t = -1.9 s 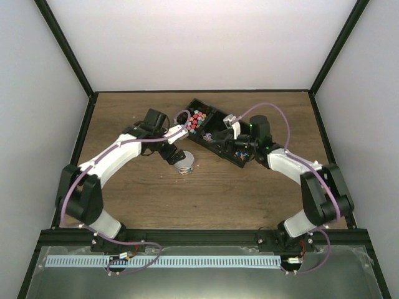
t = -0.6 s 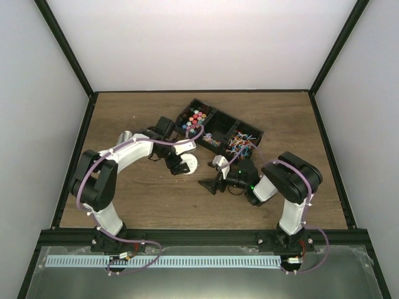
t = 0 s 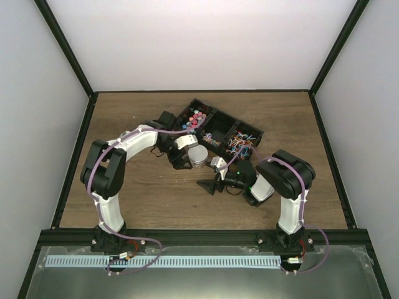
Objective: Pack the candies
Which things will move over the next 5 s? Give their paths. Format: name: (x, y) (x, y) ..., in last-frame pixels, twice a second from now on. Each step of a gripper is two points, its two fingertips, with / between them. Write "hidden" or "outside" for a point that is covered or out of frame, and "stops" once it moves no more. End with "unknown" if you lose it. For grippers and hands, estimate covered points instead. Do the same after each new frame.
round silver lid: (198, 153) (198, 153) (198, 154) (199, 158) (191, 167) (188, 169) (185, 171) (185, 170) stops
clear candy jar: (198, 158) (199, 158) (198, 158) (199, 163) (191, 172) (188, 174) stops
robot's left gripper: (185, 154)/(191, 168) (187, 143)/(196, 158) (197, 143)/(204, 151) (200, 151)/(204, 156) (192, 160)/(195, 165) (188, 163)/(192, 167) (188, 163)/(192, 168) (176, 147)/(186, 160) (177, 156)/(189, 172) (179, 160)/(192, 175) (179, 162)/(191, 175)
robot's right gripper: (197, 183)/(205, 164) (198, 178)/(208, 161) (201, 176)/(212, 160) (201, 176)/(212, 161) (197, 179)/(204, 163) (188, 183)/(193, 167) (186, 184)/(191, 167) (185, 183)/(190, 167) stops

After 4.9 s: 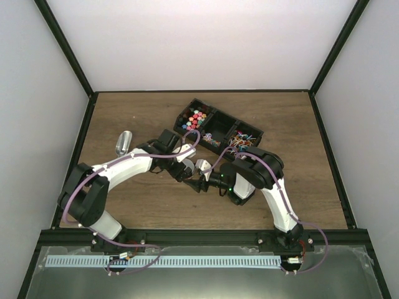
robot's left gripper: (179, 162)/(191, 175) (182, 159)/(188, 176) (183, 156)/(185, 177) (180, 157)/(188, 175) (178, 160)/(189, 175) (179, 161)/(189, 175) (182, 160)/(186, 176) (183, 161)/(181, 180) (177, 160)/(184, 179) (180, 159)/(190, 177) (181, 161)/(189, 177)

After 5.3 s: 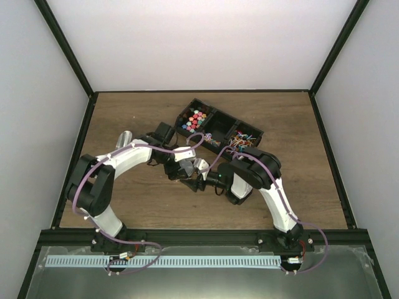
round silver lid: (184, 168) (183, 171) (182, 172) (183, 171) (184, 170) (183, 171) (181, 174) (180, 176) (182, 175) (183, 174) (184, 172)
robot's left gripper: (182, 160)/(187, 178) (184, 163)/(180, 182) (180, 160)/(176, 180) (180, 162)/(187, 182) (179, 160)/(191, 178) (181, 161)/(189, 179) (182, 165)/(179, 184) (184, 167)/(180, 186) (187, 164)/(186, 183) (185, 164)/(184, 185) (182, 163)/(189, 183)
robot's right gripper: (181, 180)/(188, 164) (180, 182)/(186, 166) (181, 183)/(187, 167) (181, 183)/(187, 166) (181, 182)/(188, 166) (182, 181)/(189, 165) (185, 184)/(188, 174) (183, 188)/(189, 169) (180, 186)/(186, 167) stops

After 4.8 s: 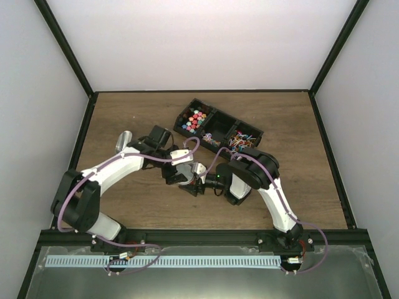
robot's left gripper: (184, 160)/(187, 181) (179, 162)/(190, 179) (180, 163)/(190, 179) (180, 163)/(186, 181) (180, 163)/(181, 183) (169, 151)/(176, 170) (164, 146)/(175, 164) (152, 128)/(168, 139) (128, 91)/(148, 97) (116, 121)/(137, 122) (115, 132)/(136, 133)
robot's right gripper: (180, 186)/(184, 169) (179, 184)/(185, 167) (179, 182)/(185, 166) (179, 182)/(185, 165) (180, 185)/(186, 168) (180, 187)/(186, 167) (192, 187)/(199, 167) (203, 169)/(211, 148) (234, 106)/(251, 90) (279, 116)/(299, 113) (276, 128)/(296, 126)

